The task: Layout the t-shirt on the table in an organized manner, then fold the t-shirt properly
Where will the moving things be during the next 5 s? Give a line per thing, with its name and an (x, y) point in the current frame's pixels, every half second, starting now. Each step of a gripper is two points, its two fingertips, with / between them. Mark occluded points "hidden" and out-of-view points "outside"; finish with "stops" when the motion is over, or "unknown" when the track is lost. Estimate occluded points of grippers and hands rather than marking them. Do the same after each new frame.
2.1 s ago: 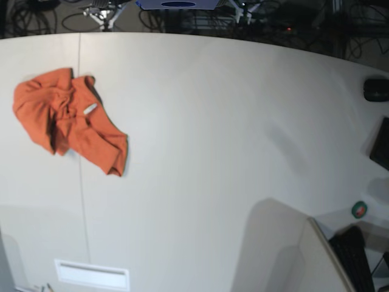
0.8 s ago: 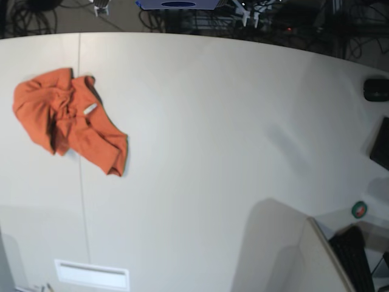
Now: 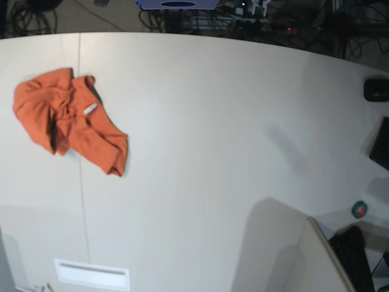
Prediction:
orange t-shirt: (70, 119) (70, 119) (70, 119) (70, 119) (70, 119) (70, 119) (73, 121) (101, 139) (156, 173) (134, 197) (111, 191)
robot's left gripper: outside outside outside (285, 58)/(285, 58) (271, 80)/(269, 80) (271, 88)/(269, 87) (271, 84)/(269, 84) (272, 105)/(270, 105) (246, 118)/(244, 118) (261, 101)/(259, 100) (262, 112)/(260, 112)
robot's right gripper: outside outside outside (55, 92)/(52, 92) (97, 174)/(77, 177) (116, 182)/(88, 186) (103, 174)/(102, 174) (143, 200)/(143, 200) (201, 261)/(200, 262) (67, 245)/(66, 245) (16, 211)/(15, 211)

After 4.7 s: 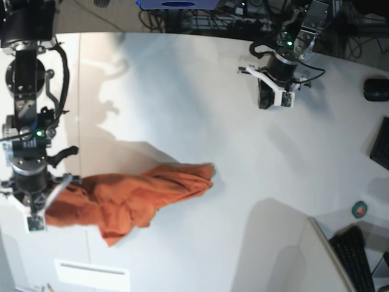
orange t-shirt: (122, 197) (103, 187) (92, 177) (107, 168) (117, 150) (122, 148) (129, 179) (135, 187) stops
robot's left gripper: (263, 105)/(261, 105) (261, 122)/(259, 122) (195, 185)/(166, 170) (161, 167)/(151, 162) (212, 149)/(209, 148) (202, 179)/(199, 178) (207, 226)/(172, 218) (272, 179)/(235, 184) (295, 121)/(295, 121) (307, 124)/(273, 135) (256, 170)/(221, 175)
robot's right gripper: (39, 218)/(38, 218) outside (3, 198)/(2, 197) (4, 190)/(3, 190) (3, 130)/(2, 129) outside (43, 247)/(37, 244) (38, 214)/(24, 209) (68, 168)/(67, 168) (109, 135)/(88, 127) (127, 144)/(106, 137)

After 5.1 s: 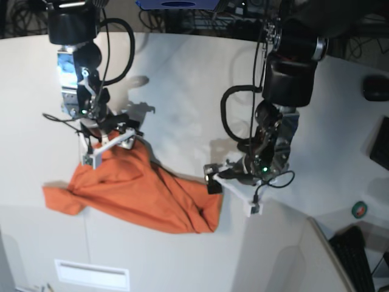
orange t-shirt: (135, 187) (135, 187) (139, 182) (124, 222) (109, 262) (112, 218) (115, 175) (115, 174) (109, 169) stops
robot's left gripper: (247, 181)/(212, 186) (219, 188)/(209, 187) (221, 209)/(219, 209) (233, 249)/(231, 249) outside (216, 212)/(214, 212) (242, 134)/(210, 128) (277, 136)/(241, 134) (214, 169)/(212, 170) (224, 164)/(198, 175) (217, 152)/(202, 157)
robot's right gripper: (128, 145)/(106, 138) (117, 138)/(116, 137) (96, 149)/(95, 149) (49, 211)/(47, 211) outside (12, 195)/(10, 194) (36, 115)/(35, 114) (34, 109)/(33, 109) (29, 101)/(28, 101) stops

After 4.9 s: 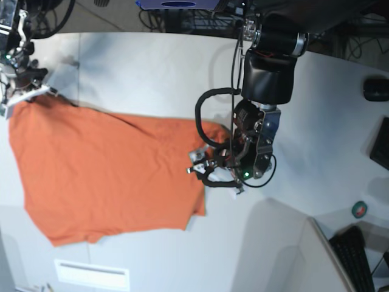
orange t-shirt: (109, 169) (112, 170) (118, 170) (120, 170) (119, 169) (118, 169) (118, 169) (119, 176) (116, 209) (76, 273) (112, 215)
robot's left gripper: (222, 150)/(197, 159) (212, 161)/(210, 161) (216, 179)/(211, 181) (220, 156)/(214, 158) (229, 154)/(213, 162) (226, 147)/(214, 153) (221, 150)/(220, 150) (223, 176)/(222, 177) (221, 246)/(220, 247) outside (219, 184)/(218, 184)
robot's right gripper: (29, 102)/(28, 101) (30, 101)/(29, 101) (24, 141)/(23, 140) (25, 137)/(24, 137) (26, 133)/(25, 132) (28, 129)/(26, 128) (28, 129)/(26, 128) (27, 134)/(26, 134) outside outside (19, 166)/(18, 166)

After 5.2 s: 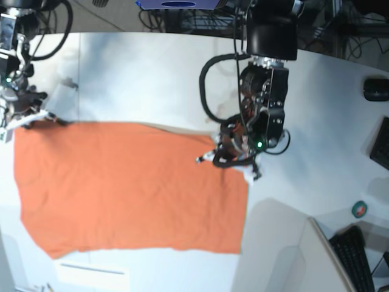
orange t-shirt: (129, 189) (131, 180) (132, 172) (132, 163) (126, 154) (127, 149) (134, 149) (140, 149) (141, 149) stops
robot's left gripper: (220, 147)/(220, 148) (238, 129)/(238, 130) (238, 122)/(237, 122) (249, 112)/(224, 124) (252, 121)/(226, 133) (244, 116)/(218, 126) (235, 126)/(219, 131) (260, 134)/(247, 139) (301, 113)/(276, 129) (291, 94)/(268, 113) (280, 102)/(275, 106)
robot's right gripper: (27, 129)/(26, 129) (31, 102)/(30, 102) (39, 88)/(38, 88) (38, 82)/(37, 82) (38, 81)/(33, 77) (45, 87)/(31, 79) (15, 97)/outside (38, 109)/(20, 96) (47, 104)/(32, 90) (17, 100)/(11, 80) (32, 79)/(26, 60)

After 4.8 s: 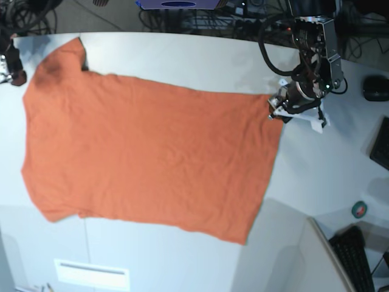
orange t-shirt: (143, 149) (144, 149) (144, 149) (144, 150) (146, 155) (148, 160) (148, 165) (148, 170) (148, 173) stops
robot's left gripper: (286, 101)/(273, 112) (277, 102)/(276, 103) (277, 102)/(276, 103) (278, 102)/(277, 103) (272, 122)/(271, 123) (269, 140)/(268, 141) (272, 149)/(271, 150) (271, 155)/(270, 156) (270, 167)/(269, 168) (271, 168)/(270, 169) (265, 172)/(264, 173)
robot's right gripper: (17, 84)/(13, 64) (48, 74)/(43, 55) (55, 71)/(51, 61) (48, 67)/(48, 67) (45, 102)/(45, 101) (41, 125)/(41, 124) (36, 137)/(36, 137) (31, 148)/(31, 147) (36, 154)/(35, 153) (31, 155)/(30, 155) (31, 154)/(31, 153)

